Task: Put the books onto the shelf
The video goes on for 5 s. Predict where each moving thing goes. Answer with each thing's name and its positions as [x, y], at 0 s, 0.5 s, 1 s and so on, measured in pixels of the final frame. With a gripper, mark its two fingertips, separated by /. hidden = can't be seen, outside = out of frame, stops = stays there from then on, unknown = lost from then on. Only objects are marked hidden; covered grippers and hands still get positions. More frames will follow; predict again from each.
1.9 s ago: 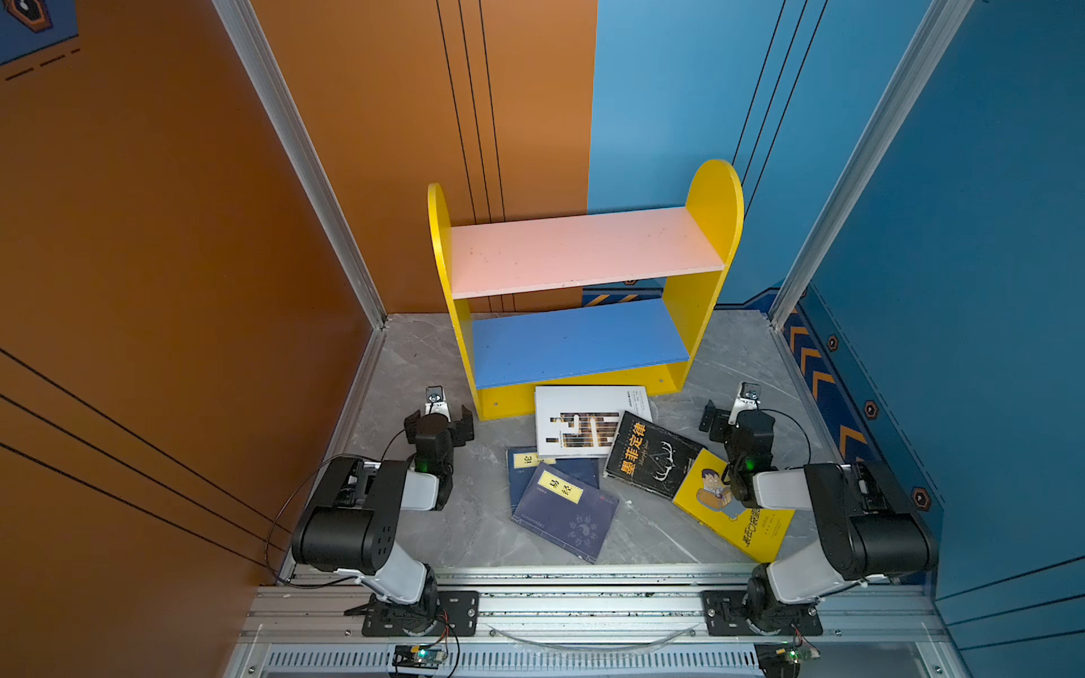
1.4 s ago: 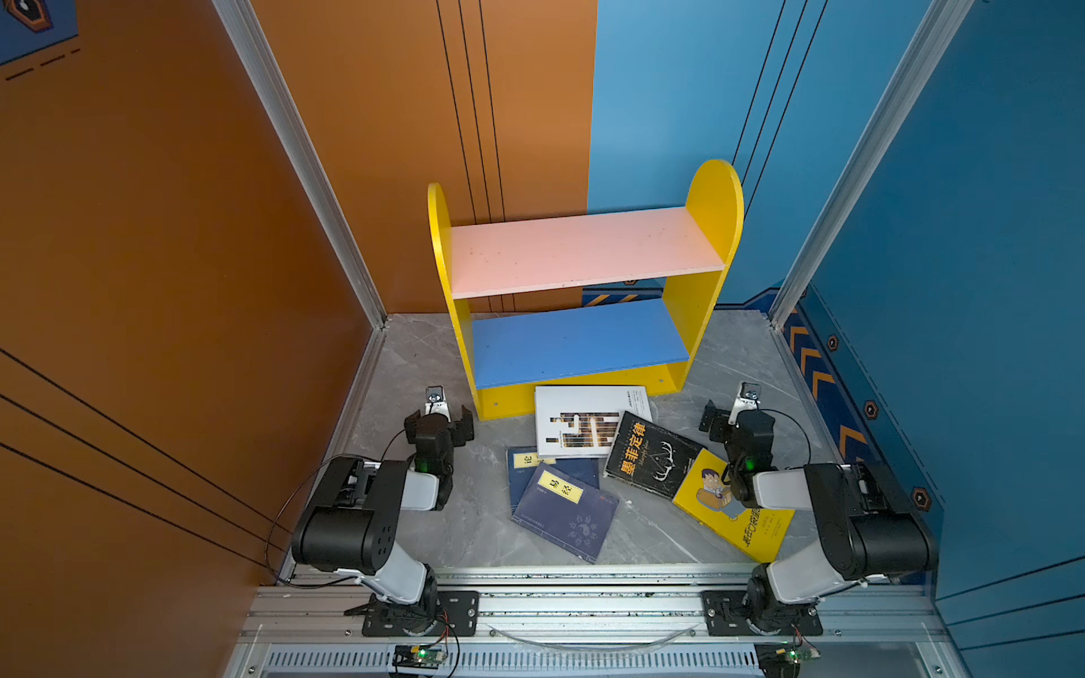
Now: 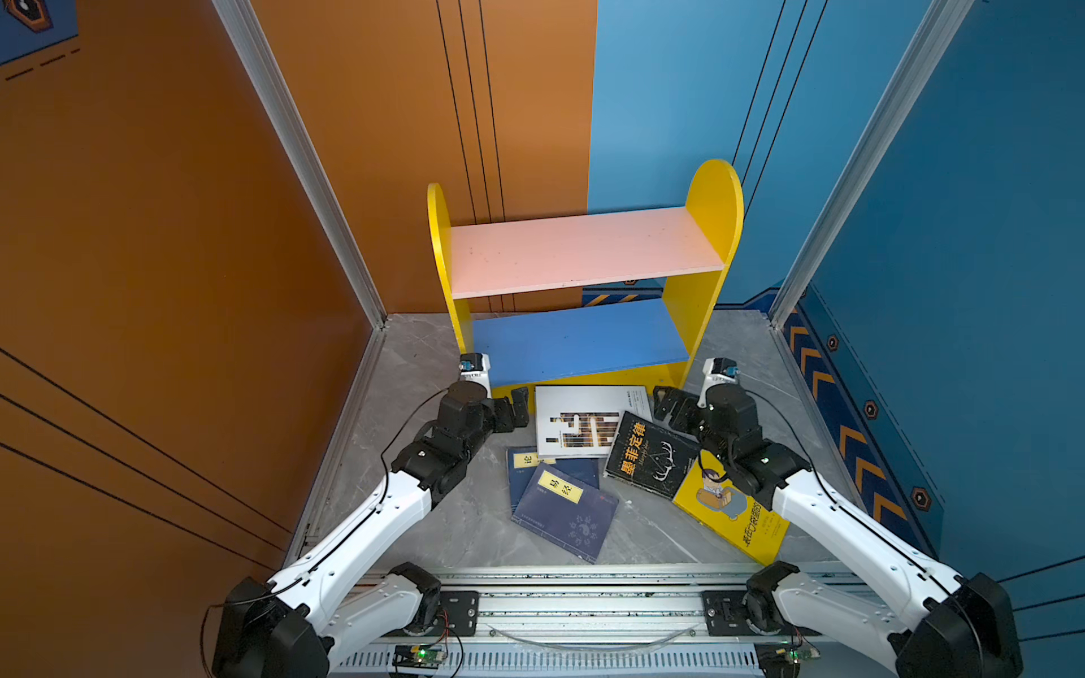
indigo book with yellow label: [565, 512] [565, 512] [565, 512] [565, 512] [565, 512] [565, 512] [565, 512] [560, 512] [526, 512] [503, 506] [500, 503]
robot's left gripper: [484, 393]/[526, 391] [545, 423]/[582, 419] [579, 440]/[616, 443] [569, 446]/[607, 449] [521, 442]/[560, 437] [512, 466]/[552, 462] [501, 472]/[541, 467] [490, 482]/[529, 471] [483, 478]/[520, 461] [463, 469]/[499, 448] [480, 456]/[517, 444]
robot's right gripper: [656, 389]/[695, 401] [622, 418]/[656, 434] [670, 426]/[703, 455] [683, 431]/[713, 463] [646, 430]/[679, 455] [632, 438]/[666, 461] [599, 493]/[633, 513] [571, 509]/[607, 528] [531, 498]/[567, 515] [507, 482]/[542, 498] [536, 446]/[573, 459]

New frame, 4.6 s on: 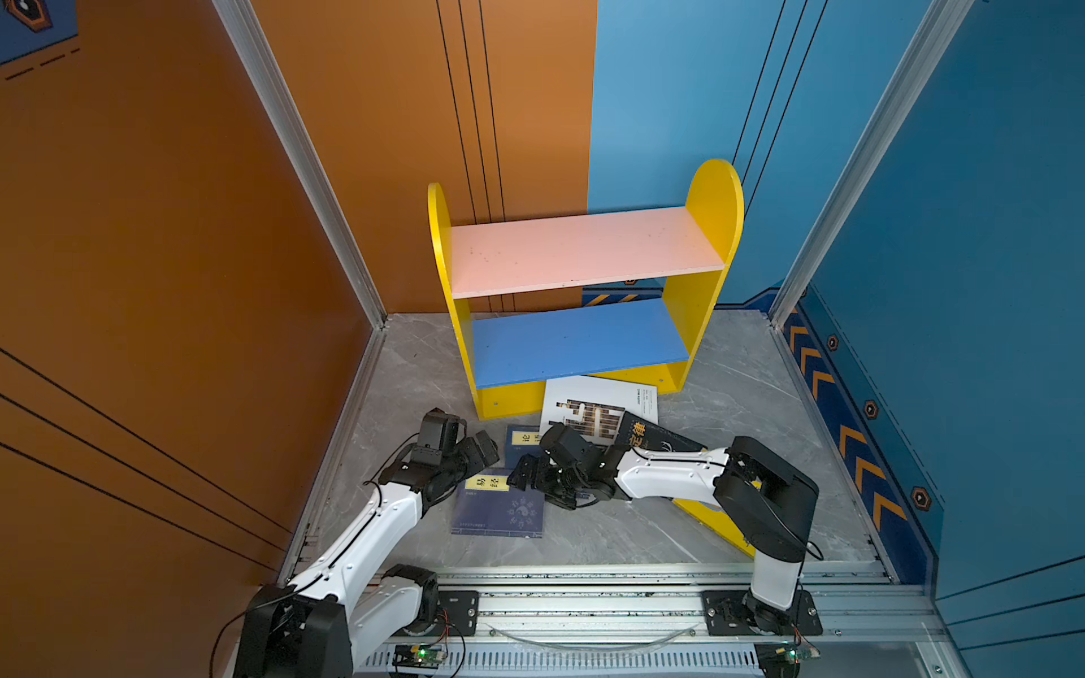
white book: [598, 414] [598, 414] [598, 414] [598, 413] [595, 411] [581, 409] [558, 410] [553, 410] [559, 422] [565, 420] [575, 389]
black book: [654, 456] [654, 456] [653, 456] [652, 461] [651, 465] [649, 468] [649, 471] [649, 470] [648, 479] stops
robot's left gripper: [460, 468]/[496, 447] [495, 454]/[533, 445] [527, 439]/[559, 429] [532, 434]/[561, 422] [543, 425]/[563, 416] [534, 424]/[547, 417] [509, 432]/[519, 423] [507, 432]/[514, 423] [514, 435]/[518, 428] [514, 440]/[517, 433] [520, 402]/[523, 396]
robot's right gripper: [509, 481]/[544, 496] [550, 436]/[586, 451] [618, 404]/[653, 420] [627, 409]/[661, 424] [617, 407]/[648, 421] [604, 401]/[632, 414] [578, 398]/[605, 409] [577, 394]/[603, 407] [594, 369]/[621, 385] [618, 361]/[644, 379] [657, 366]/[681, 388]

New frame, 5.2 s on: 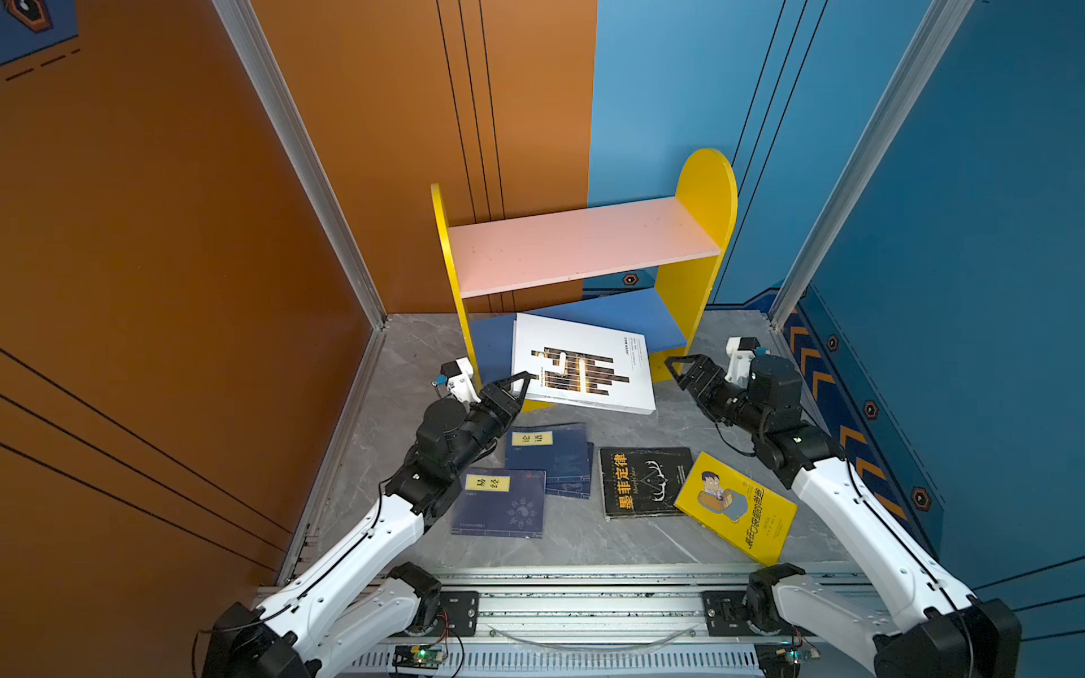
white book: [581, 363] [570, 336] [558, 341] [553, 344] [549, 351] [546, 354] [540, 354] [539, 354] [537, 351] [535, 347] [533, 343]
robot's left gripper: [525, 381]/[528, 375] [523, 358]/[527, 352] [517, 362]/[520, 355] [514, 369]/[522, 348] [495, 382]/[514, 349] [482, 401]/[511, 374] [459, 399]/[496, 381] [458, 404]/[499, 401] [460, 397]/[493, 393] [450, 394]/[479, 386] [451, 391]/[482, 383]
robot's right gripper: [667, 361]/[687, 384] [644, 358]/[662, 383] [616, 334]/[634, 354] [602, 331]/[622, 349] [595, 331]/[616, 348] [589, 336]/[611, 352] [578, 334]/[601, 349] [578, 334]/[602, 349] [575, 331]/[598, 346] [569, 324]/[591, 340] [567, 318]/[589, 334]

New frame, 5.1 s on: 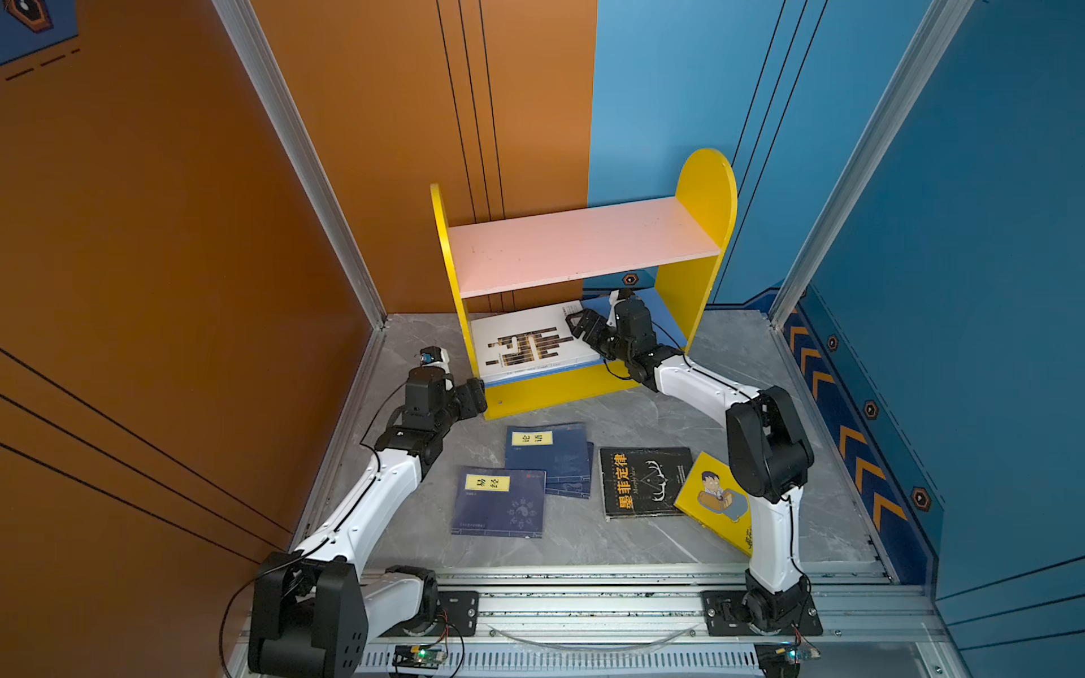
yellow bookshelf: [585, 293] [585, 293] [585, 293] [585, 293] [585, 293] [585, 293] [585, 293] [587, 293] [587, 293] [588, 300] [599, 311]
robot's left gripper: [451, 392]/[482, 384] [445, 392]/[482, 382] [450, 386]/[489, 377] [461, 367]/[501, 362] [457, 349]/[489, 343] [458, 343]/[490, 337] [458, 336]/[489, 329] [460, 318]/[485, 312] [463, 314]/[479, 310] stops
robot's right gripper: [567, 318]/[588, 334] [566, 319]/[589, 334] [577, 321]/[606, 332] [622, 327]/[656, 335] [675, 311]/[712, 322] [687, 304]/[719, 311] [686, 300]/[709, 301] [694, 283]/[706, 284] [697, 281]/[705, 281] [702, 297]/[710, 297] [722, 327]/[729, 328]

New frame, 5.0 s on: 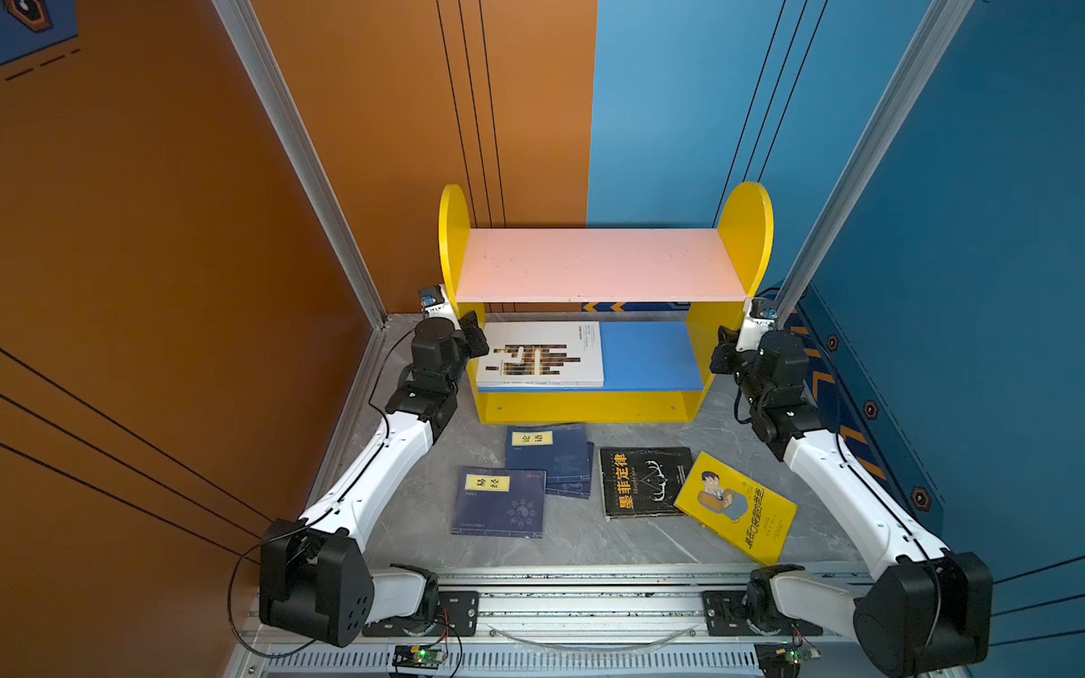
indigo book with yellow label: [500, 503] [500, 503] [500, 503] [500, 503] [500, 503] [501, 503] [505, 500] [511, 491] [519, 468] [547, 404] [546, 389]
robot's left gripper: [462, 317]/[474, 314] [450, 329]/[483, 323] [459, 368]/[502, 366] [437, 464]/[478, 446] [439, 511]/[475, 484] [447, 516]/[480, 486] [460, 516]/[488, 484] [470, 511]/[496, 480] [468, 481]/[494, 454] [474, 430]/[497, 410] [488, 399]/[501, 381]
robot's right gripper: [722, 328]/[730, 328] [725, 319]/[756, 326] [721, 330]/[764, 341] [645, 408]/[679, 419] [567, 453]/[598, 461] [543, 480]/[568, 492] [528, 483]/[549, 495] [530, 484]/[539, 488] [541, 468]/[544, 470] [579, 401]/[580, 403] [580, 370]/[581, 373]

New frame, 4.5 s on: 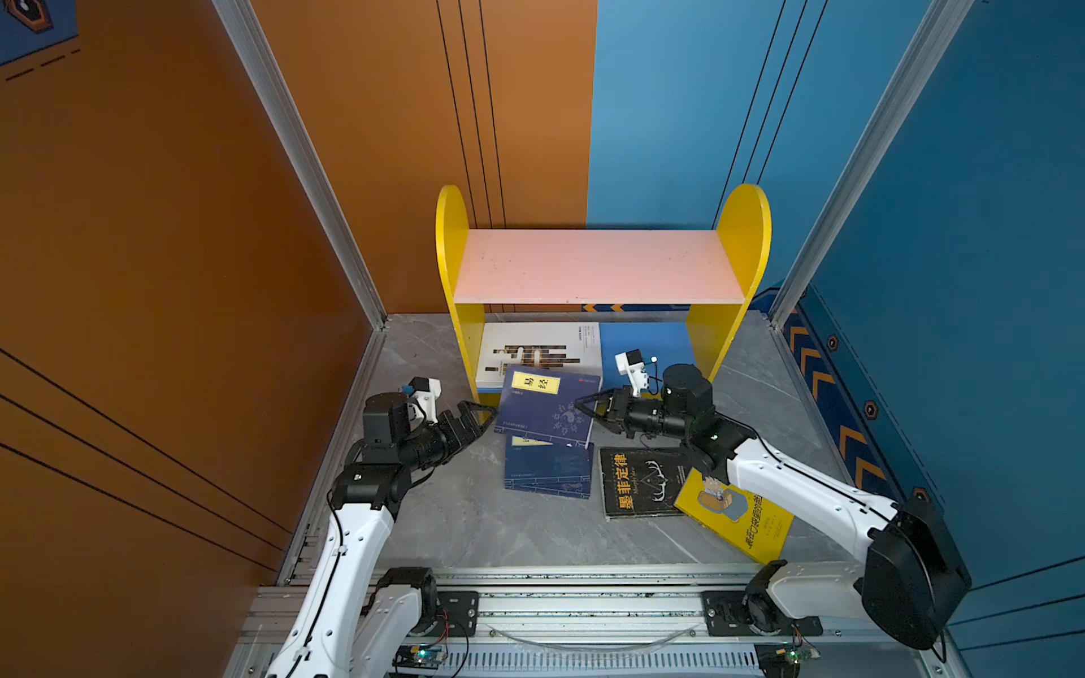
indigo book with yellow label: [548, 405] [546, 390] [544, 374] [542, 360] [537, 354] [531, 349] [528, 342] [527, 334] [519, 345] stops
robot's left gripper: [472, 432]/[496, 411] [488, 401]/[501, 382] [490, 384]/[498, 369] [497, 378]/[503, 367] [500, 367]/[502, 365] [489, 357]/[490, 356] [489, 354]/[490, 352] [445, 359]/[467, 339] [431, 396]/[459, 371] [436, 401]/[463, 376] [450, 400]/[475, 374]
robot's right gripper: [576, 405]/[577, 407] [581, 371]/[581, 373] [576, 361]/[576, 364] [575, 361]/[575, 364] [576, 360]/[576, 366] [572, 367]/[573, 380] [567, 369]/[567, 372] [566, 352]/[567, 355] [553, 357]/[555, 358] stops

